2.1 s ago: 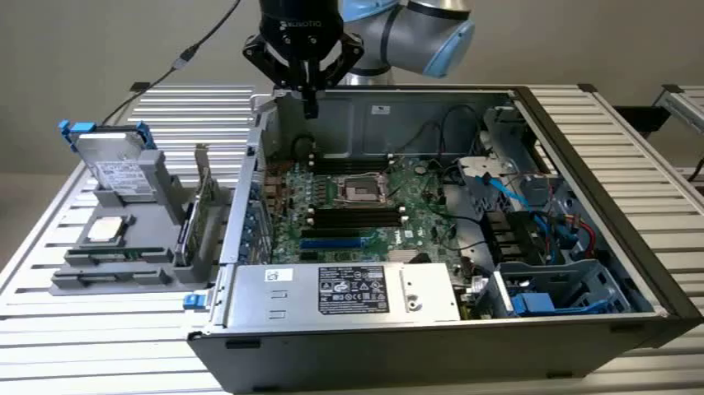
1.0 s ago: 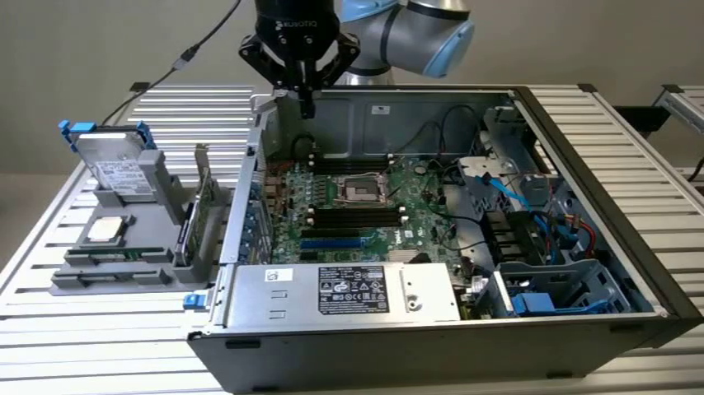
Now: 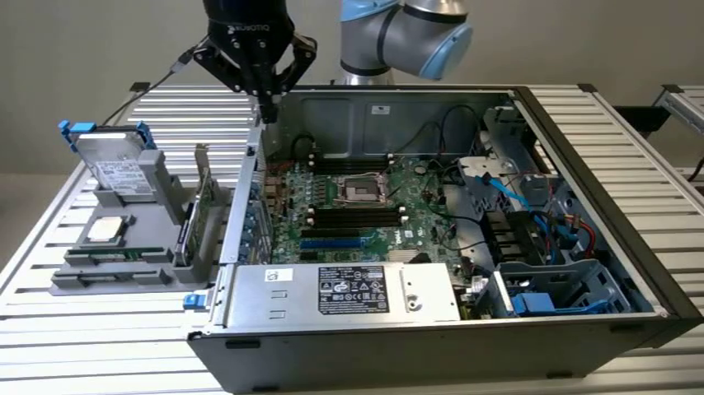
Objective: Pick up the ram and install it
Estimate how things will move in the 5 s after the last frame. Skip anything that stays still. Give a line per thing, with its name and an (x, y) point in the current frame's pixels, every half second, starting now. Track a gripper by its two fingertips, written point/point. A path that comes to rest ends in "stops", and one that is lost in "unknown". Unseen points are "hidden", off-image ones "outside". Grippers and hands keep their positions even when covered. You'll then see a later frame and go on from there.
gripper: (270, 117)/(270, 117) (252, 121)/(252, 121) (238, 127)/(238, 127) (225, 133)/(225, 133) (212, 139)/(212, 139) (198, 145)/(198, 145) (183, 151)/(183, 151) (168, 156)/(168, 156) (153, 162)/(152, 162) (139, 168)/(138, 168) (128, 175)/(128, 175)

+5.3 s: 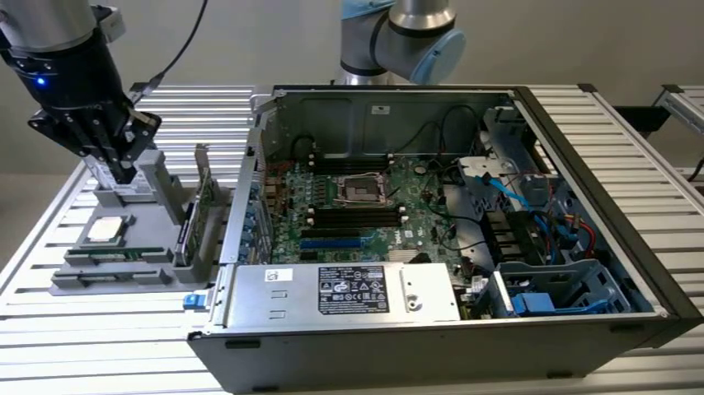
gripper: (124, 179)/(124, 179) (119, 186)/(119, 186) (115, 194)/(115, 194) (112, 201)/(112, 201) (110, 207)/(110, 207) (108, 212)/(107, 212) (106, 217)/(105, 217) (102, 221)/(102, 221) (94, 226)/(94, 226) (93, 231)/(93, 231) (91, 237)/(90, 237)

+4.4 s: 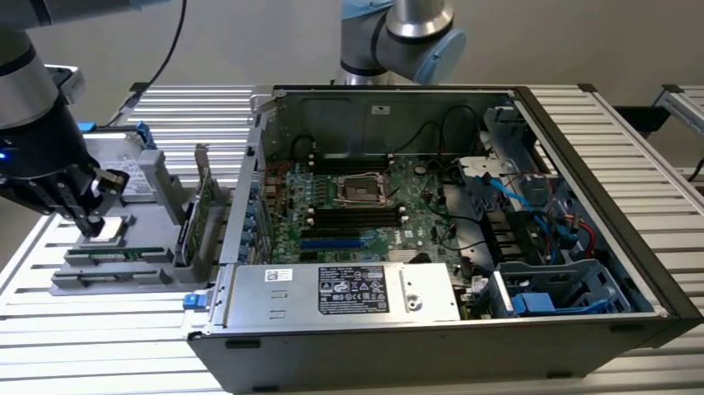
gripper: (93, 230)/(93, 230) (91, 236)/(91, 236) (84, 240)/(84, 240) stops

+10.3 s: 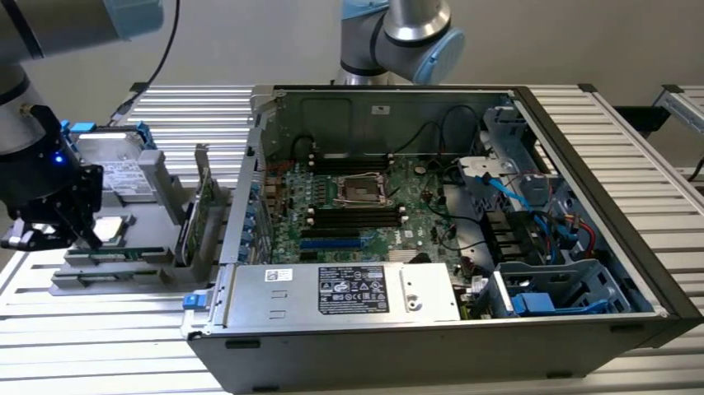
gripper: (89, 248)/(89, 248) (90, 247)/(90, 247) (91, 247)/(91, 247) (92, 247)/(92, 248) (93, 247)/(93, 248) (95, 241)/(91, 255) (99, 242)/(93, 259) (102, 246)/(97, 263) (105, 250)/(101, 267) (108, 254)/(103, 271) (111, 258)/(106, 275)

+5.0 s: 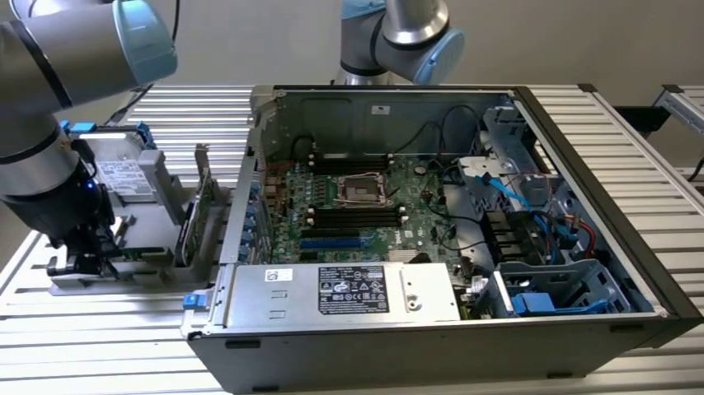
gripper: (111, 258)/(106, 275) (113, 262)/(109, 279) (115, 265)/(111, 282) (117, 267)/(112, 284) (119, 267)/(114, 284) (119, 267)/(115, 284) (118, 272)/(116, 281) stops

